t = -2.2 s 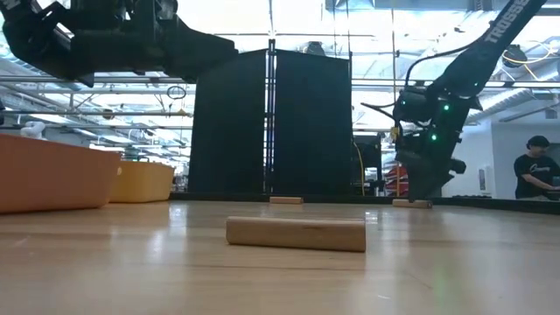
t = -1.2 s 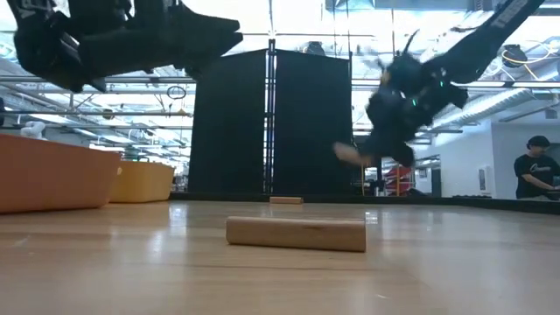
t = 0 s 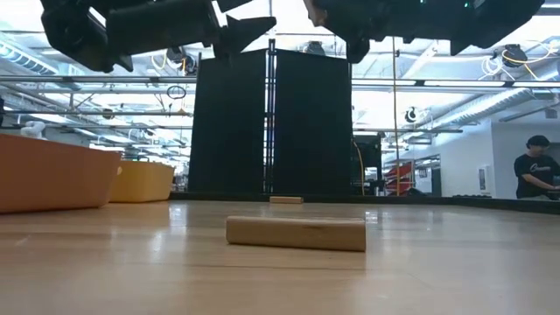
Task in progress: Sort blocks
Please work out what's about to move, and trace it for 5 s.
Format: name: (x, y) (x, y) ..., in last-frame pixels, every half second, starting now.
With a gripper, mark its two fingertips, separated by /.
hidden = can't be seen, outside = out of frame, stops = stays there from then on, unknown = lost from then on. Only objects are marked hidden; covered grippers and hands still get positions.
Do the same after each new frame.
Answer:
wooden block: (312, 7) (306, 5) (303, 11) (303, 12) (295, 11) (259, 1) hidden hidden hidden hidden hidden
robot's left gripper: (275, 18)/outside (290, 4)/outside (308, 7)/outside outside outside outside outside outside outside outside outside
robot's right gripper: (311, 3)/(309, 14) (302, 0)/(300, 11) (300, 7)/(299, 17) (300, 8)/(299, 18) (300, 12)/(299, 29) (306, 26)/(304, 48) (307, 34)/(306, 58) (306, 29)/(305, 55) (308, 36)/(307, 63) (316, 53)/(313, 78) (316, 54)/(313, 77)

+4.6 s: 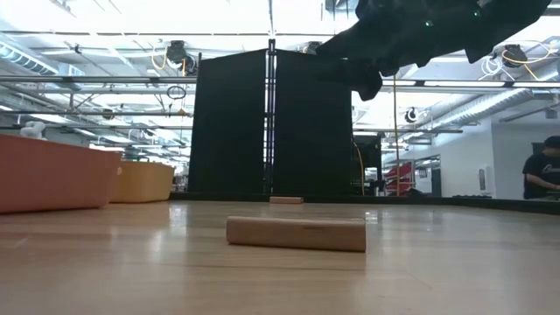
robot's left gripper: outside outside (35, 100)/(1, 82) (218, 51)/(201, 46) outside outside outside outside outside outside outside
robot's right gripper: (316, 54)/(313, 78) (316, 53)/(313, 77) (327, 46)/(322, 79) (536, 66)/(526, 104) outside outside outside outside outside outside outside

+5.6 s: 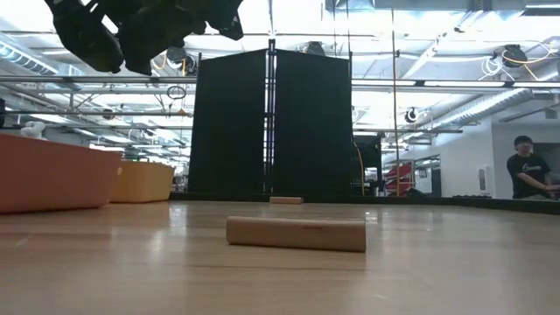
wooden block: hidden hidden hidden hidden hidden hidden (557, 140) (412, 47) (325, 1) hidden hidden
robot's right gripper: outside outside outside outside outside outside outside (388, 22)/(393, 34) outside outside outside

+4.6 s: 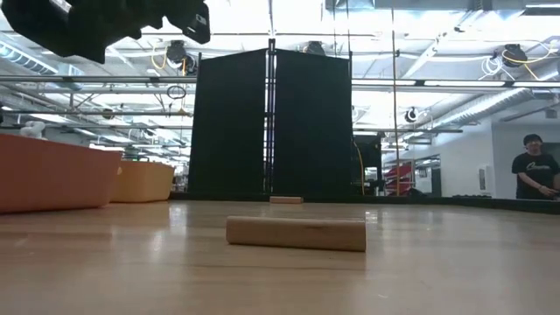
wooden block: hidden hidden hidden (220, 1) (220, 1) (220, 1) hidden (162, 24) (64, 36) (5, 43) hidden
robot's left gripper: outside outside outside outside outside outside outside (181, 67)/(175, 61) (100, 68)/(95, 57) outside outside
robot's right gripper: outside outside outside outside outside outside outside outside/(251, 10) (234, 32)/(251, 43) (226, 33)/(244, 42) (221, 23)/(243, 41)

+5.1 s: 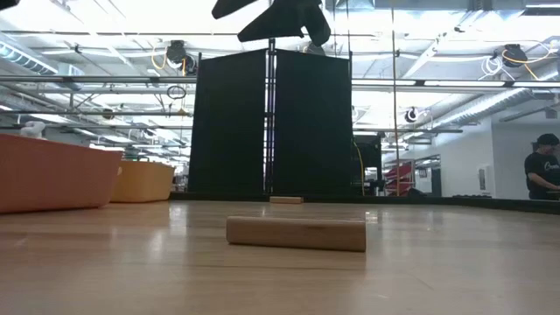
wooden block: (297, 234) (297, 234) (297, 234) (297, 234) (297, 234) (297, 234) (297, 234) (297, 234) (287, 198) (247, 104) (219, 46)
robot's left gripper: outside outside outside outside outside outside outside outside outside outside (186, 56)/(179, 17)
robot's right gripper: (218, 17)/(241, 38) outside/(240, 26) outside/(235, 18) outside/(229, 14) (216, 60)/(236, 84) (210, 46)/(231, 89) (236, 88)/(253, 126) (293, 239)/(304, 232) (315, 234)/(316, 228) (229, 78)/(238, 89) (225, 49)/(229, 49)

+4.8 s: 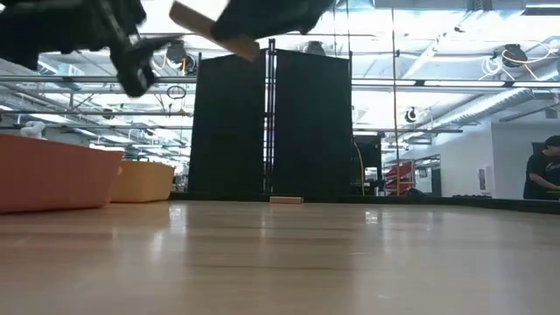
wooden block: (215, 31) (224, 64) (231, 81) (232, 91) (230, 90) (230, 91) (233, 81) (132, 38) hidden hidden hidden
robot's left gripper: (178, 25)/outside (195, 82)/(194, 46) (212, 100)/(214, 67) (217, 98)/(220, 66) (218, 99)/(222, 72) (219, 92)/(220, 80) (220, 89)/(221, 81) (159, 56)/(157, 50) outside outside outside
robot's right gripper: (219, 33)/(224, 39) (231, 73)/(235, 71) (238, 90)/(242, 88) (236, 94)/(239, 92) (233, 93)/(237, 91) (233, 93)/(237, 91) (235, 78)/(242, 76) (255, 26)/(259, 33) stops

